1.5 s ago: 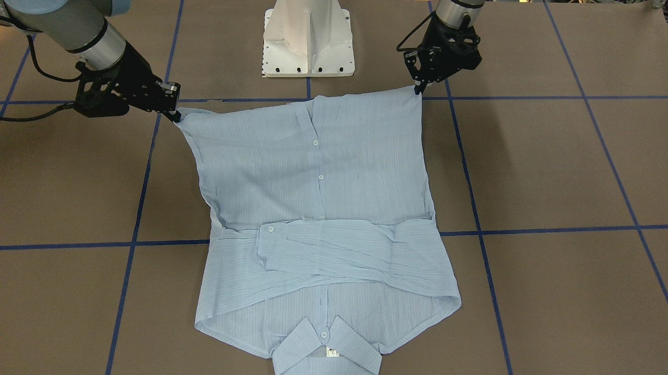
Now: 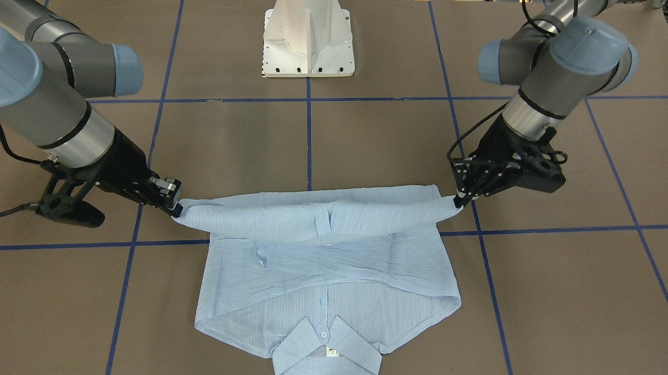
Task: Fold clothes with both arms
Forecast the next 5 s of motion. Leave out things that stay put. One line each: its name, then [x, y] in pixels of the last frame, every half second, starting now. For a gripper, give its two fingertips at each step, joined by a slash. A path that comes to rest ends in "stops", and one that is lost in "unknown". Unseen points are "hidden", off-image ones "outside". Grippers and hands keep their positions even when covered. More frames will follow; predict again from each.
robot's left gripper: [457, 202]/[457, 202] [460, 239]/[459, 239] [461, 260]/[461, 260] [459, 276]/[459, 276] [462, 280]/[462, 280] [465, 281]/[464, 281] [466, 281]/[463, 280] [493, 280]/[464, 276] [506, 272]/[468, 266] stops
robot's right gripper: [178, 210]/[178, 210] [179, 254]/[179, 254] [180, 282]/[179, 281] [185, 296]/[185, 296] [188, 300]/[188, 300] [189, 302]/[188, 301] [192, 303]/[192, 303] [208, 309]/[182, 303] [218, 261]/[180, 257] [216, 232]/[182, 229] [212, 230]/[197, 228]

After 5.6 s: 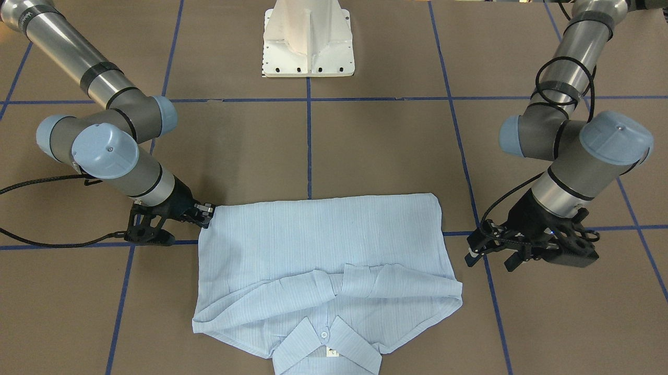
light blue button-up shirt: [326, 274] [295, 255] [264, 226] [247, 179] [243, 155] stops
robot's left gripper: [505, 269]/[468, 264] [506, 268]/[470, 262] [509, 260]/[474, 254] [503, 257]/[468, 252] [500, 254]/[464, 248] [439, 218]/[407, 214] [378, 188]/[350, 188] [364, 180]/[340, 179] stops
robot's right gripper: [207, 226]/[206, 226] [186, 199]/[186, 199] [160, 141]/[160, 141] [196, 66]/[196, 66] [219, 35]/[215, 37] [228, 56]/[202, 75] [208, 82]/[177, 103] [205, 88]/[174, 109] stops

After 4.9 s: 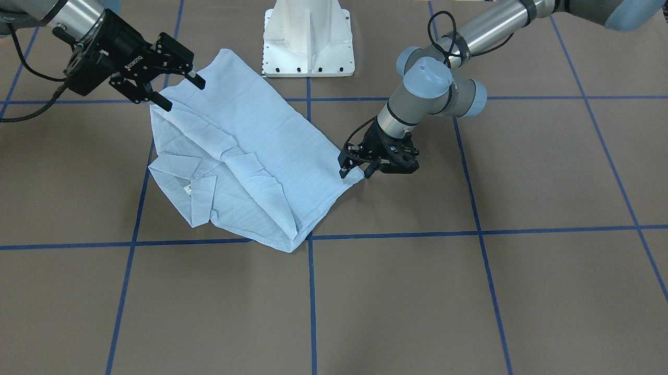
robot's left gripper: [364, 177]/[341, 176] [362, 177]/[341, 176] [350, 175]/[349, 175] [351, 164]/[351, 164] [365, 171]/[348, 172] [374, 172]/[343, 174] [370, 177]/[341, 180] [366, 175]/[340, 178] [364, 175]/[340, 178] [361, 175]/[342, 177] [353, 176]/[348, 176]

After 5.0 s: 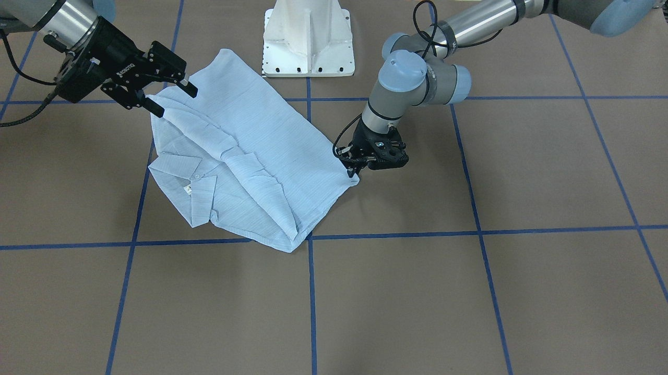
light blue button-up shirt: [244, 156] [256, 164] [268, 173] [277, 190] [286, 207] [291, 218] stops
robot's left gripper: [352, 176]/[349, 176] [357, 181]/[357, 181] [378, 221]/[377, 221] [366, 282]/[365, 282] [355, 306]/[354, 306] [379, 314]/[356, 316] [422, 272]/[384, 272] [457, 219]/[418, 216] [473, 198]/[435, 194] stops
robot's right gripper: [196, 96]/[165, 115] [194, 97]/[163, 116] [192, 98]/[161, 116] [190, 99]/[158, 118] [189, 100]/[158, 119] [189, 105]/[157, 122] [196, 109]/[164, 125] [215, 119]/[180, 132] [255, 122]/[218, 132] [275, 121]/[241, 130] [280, 126]/[247, 136]

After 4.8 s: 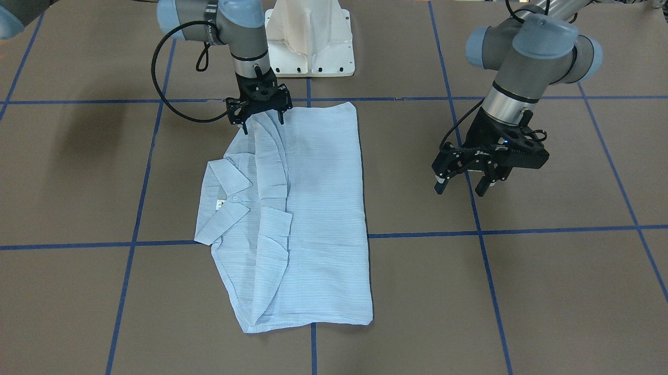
robot's left gripper: [476, 195]/[439, 193] [473, 195]/[436, 193] [472, 195]/[435, 193] [462, 192]/[425, 189] [444, 186]/[408, 183] [440, 185]/[404, 182] [439, 185]/[403, 182] [411, 166]/[378, 164] [376, 135]/[346, 135] [366, 124]/[339, 125] [361, 119]/[337, 119]
robot's right gripper: [280, 124]/[247, 133] [277, 129]/[246, 138] [276, 131]/[244, 140] [269, 136]/[236, 145] [240, 138]/[206, 146] [209, 133]/[174, 140] [240, 136]/[204, 146] [251, 126]/[214, 137] [255, 114]/[217, 122] [256, 111]/[219, 118] [257, 109]/[219, 117]

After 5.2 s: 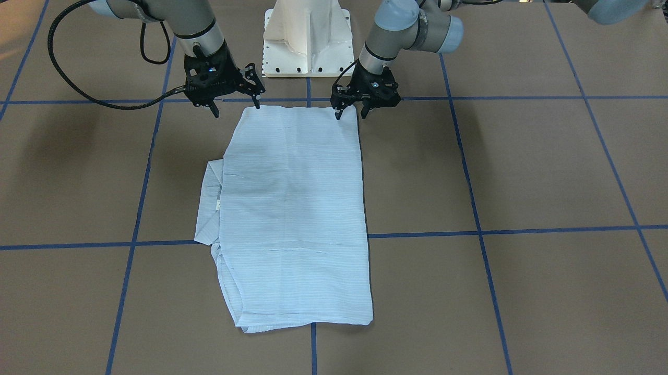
robot's left gripper: [361, 118]/[337, 118] [357, 115]/[336, 116] [355, 114]/[337, 115] [354, 112]/[336, 113] [347, 112]/[340, 112] [340, 105]/[339, 105] stops
robot's right gripper: [257, 108]/[220, 116] [256, 107]/[219, 115] [254, 107]/[216, 115] [252, 106]/[214, 114] [252, 106]/[214, 114] [252, 108]/[214, 114] [263, 110]/[229, 107] [271, 111]/[243, 101] [274, 117]/[247, 106] stops

